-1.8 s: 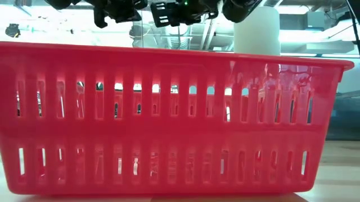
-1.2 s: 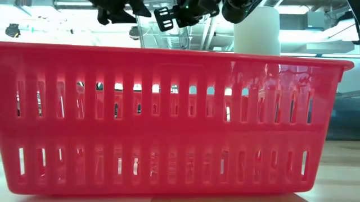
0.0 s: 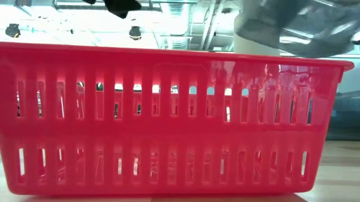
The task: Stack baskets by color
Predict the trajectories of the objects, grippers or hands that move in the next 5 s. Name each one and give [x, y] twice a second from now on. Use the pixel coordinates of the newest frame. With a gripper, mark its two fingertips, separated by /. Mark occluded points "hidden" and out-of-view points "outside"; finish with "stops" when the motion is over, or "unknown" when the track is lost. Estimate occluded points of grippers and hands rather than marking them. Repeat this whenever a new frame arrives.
smoky gray plastic bin: [304, 24] [317, 63] [316, 87] [313, 95] [311, 101] [309, 107] stops
robot's left gripper: [139, 6]/outside [141, 25]/[129, 16] [144, 32]/[136, 26] [145, 32]/[137, 25] [143, 32]/[134, 26] [143, 33]/[134, 26] [143, 31]/[133, 24] [146, 35]/[138, 28] [144, 44]/[130, 32] [158, 78]/[139, 61] [191, 102]/[188, 92]
robot's right gripper: [276, 32]/[276, 32] [291, 56]/[291, 56] [289, 75]/[289, 75] [285, 85]/[285, 85] [286, 85]/[286, 85] [288, 86]/[286, 88] [290, 85]/[285, 88] [288, 72]/[283, 77] [285, 47]/[279, 53] [317, 29]/[303, 38] outside/[355, 22]

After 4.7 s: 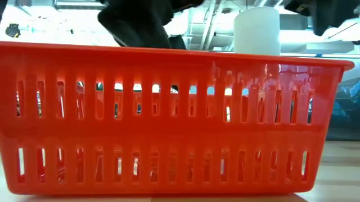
red slotted basket: [170, 120] [177, 97] [195, 38] [219, 11] [188, 32] [168, 57] [164, 78] [165, 82] [161, 90] [162, 106] [163, 113]
pair of nested red baskets: hidden hidden [179, 119] [179, 119] [179, 119] [179, 119] [168, 119] [163, 119] stops
robot's left gripper: [184, 91]/[174, 79] [181, 121]/[179, 113] [194, 100]/[194, 100] [230, 7]/[230, 7] [160, 40]/[160, 40] [149, 67]/[149, 67] [143, 88]/[143, 88] [148, 88]/[151, 86] [140, 92]/[148, 88] [147, 85]/[155, 81] [161, 34]/[167, 31]
robot's right gripper: [340, 27]/[321, 35] outside outside outside [357, 15]/[340, 17] [351, 5]/[336, 8] [352, 7]/[337, 10] [352, 8]/[337, 11] [353, 9]/[337, 12] [353, 10]/[338, 12] outside

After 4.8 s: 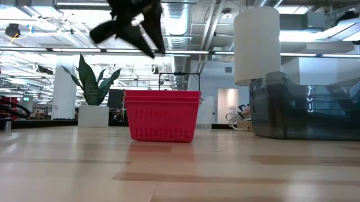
clear plastic bin: hidden hidden hidden hidden hidden hidden hidden [352, 6] [349, 7] [345, 9] [342, 29]
robot's left gripper: [154, 58]/[162, 55] [166, 12]/[170, 9] [161, 11]/[168, 2] [159, 12]/outside [159, 12]/outside [155, 7]/outside [152, 8]/outside [150, 9]/outside outside outside outside
robot's right gripper: outside outside outside outside outside outside outside outside outside outside [299, 21]/[299, 21]

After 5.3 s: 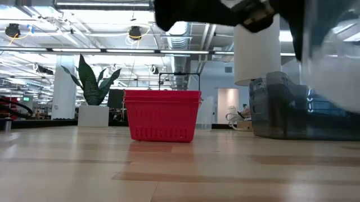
clear plastic bin: [345, 55] [340, 91] [338, 101] [336, 111] [335, 113] [335, 113] [329, 83] [287, 59] [224, 52] [174, 49] [179, 61]
robot's left gripper: [238, 21]/outside [188, 47]/[190, 12] [185, 48]/[185, 12] [177, 52]/[171, 33] [121, 46]/[106, 52] [100, 27]/outside [102, 40]/[90, 22] [102, 45]/[91, 28] [102, 48]/[90, 31] [100, 54]/[90, 37] [102, 65]/[93, 54]
robot's right gripper: [314, 59]/[314, 59] [315, 106]/[315, 106] [324, 107]/[302, 105] outside/[301, 35] outside outside outside [284, 26]/[284, 26] [192, 10]/[192, 10] [171, 44]/[171, 44] [178, 64]/[178, 64]

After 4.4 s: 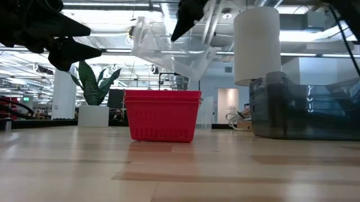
clear plastic bin: [173, 47] [178, 59] [183, 71] [187, 81] [187, 86] [186, 88] [186, 98] stops
robot's left gripper: [101, 52]/[90, 34] [101, 63]/[92, 51] [109, 71]/[100, 61] stops
robot's right gripper: [173, 39]/[173, 39] [175, 61]/[175, 61] [185, 69]/[185, 69] [185, 71]/[185, 71] [186, 73]/[186, 73] [186, 73]/[186, 73] [185, 73]/[185, 73] [188, 79]/[188, 79] [188, 89]/[188, 89] stops

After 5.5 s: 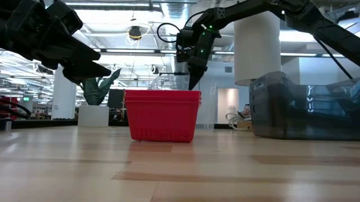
robot's left gripper: [110, 73]/[100, 59] [109, 74]/[99, 60] [109, 74]/[99, 61] [109, 74]/[98, 61] [111, 72]/[100, 60] [134, 43]/[126, 35] [123, 14]/[115, 5] [101, 19]/[93, 6] [98, 37]/[91, 25] [94, 46]/[87, 33] [97, 55]/[91, 42]
robot's right gripper: [189, 89]/[190, 89] [186, 87]/[187, 87] [188, 89]/[188, 89] [186, 88]/[187, 88] [187, 69]/[188, 71] [204, 18]/[201, 28] [229, 1]/[224, 9] [250, 18]/[247, 23] [262, 47]/[260, 50] [281, 46]/[278, 49] [284, 50]/[281, 53]

